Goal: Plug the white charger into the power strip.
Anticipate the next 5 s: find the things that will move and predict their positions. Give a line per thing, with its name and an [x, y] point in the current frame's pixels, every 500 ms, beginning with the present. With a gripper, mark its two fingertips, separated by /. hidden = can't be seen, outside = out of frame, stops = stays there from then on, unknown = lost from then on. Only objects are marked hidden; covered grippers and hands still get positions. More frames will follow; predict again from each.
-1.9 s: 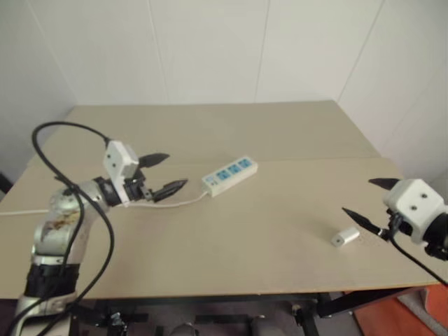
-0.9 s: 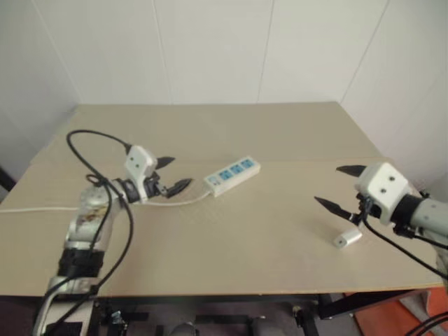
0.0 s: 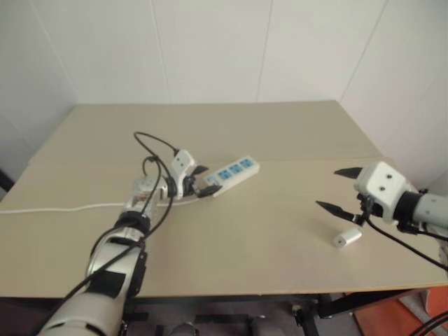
white power strip with blue sockets: [231, 176] [233, 177] [235, 188] [236, 204] [236, 211] [236, 211] [236, 211] [239, 218] [243, 228] [247, 237] [247, 237]
left gripper: [209, 169]/[223, 186] [213, 177]/[227, 194] [214, 186]/[226, 205] [213, 197]/[222, 222] [215, 200]/[221, 225] [216, 200]/[223, 225] [217, 200]/[224, 225] [219, 206]/[225, 231] [222, 213]/[226, 239] [225, 220]/[227, 247] [227, 220]/[229, 246]
right gripper: [333, 172]/[316, 202] [335, 175]/[316, 204] [335, 177]/[316, 206] [336, 179]/[317, 209] [336, 181]/[318, 210] [335, 181]/[318, 210] [335, 181]/[318, 211] [343, 188]/[333, 221] [351, 201]/[349, 236] [358, 213]/[365, 251] [345, 226]/[362, 259]

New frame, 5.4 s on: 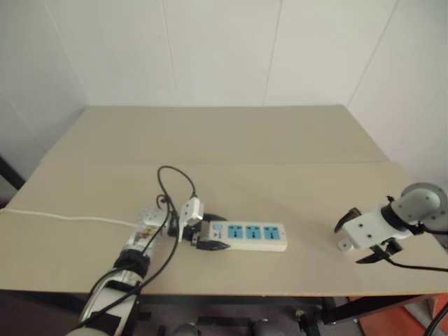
white charger: [349, 239] [349, 239] [338, 234] [312, 222] [282, 207] [260, 213] [238, 220] [235, 223] [237, 226] [239, 228] [239, 229]
right gripper: [335, 232]/[356, 262] [336, 236]/[355, 264] [328, 231]/[342, 255] [303, 218]/[308, 235] [274, 200]/[272, 214] [254, 205]/[250, 218] [234, 210]/[228, 222] [231, 213]/[225, 225] [233, 216]/[227, 228] [234, 219]/[229, 231] [234, 219]/[229, 232]

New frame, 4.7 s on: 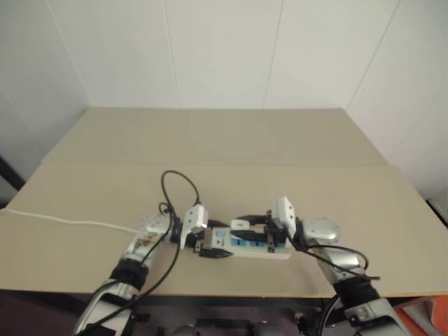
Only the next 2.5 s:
left gripper: [232, 227]/[233, 254] [231, 227]/[232, 254] [230, 227]/[231, 255] [227, 228]/[229, 255] [227, 228]/[228, 258] [220, 214]/[218, 247]
right gripper: [234, 219]/[230, 232] [233, 219]/[229, 232] [232, 220]/[227, 232] [234, 220]/[230, 239] [236, 220]/[234, 246] [251, 212]/[249, 238]

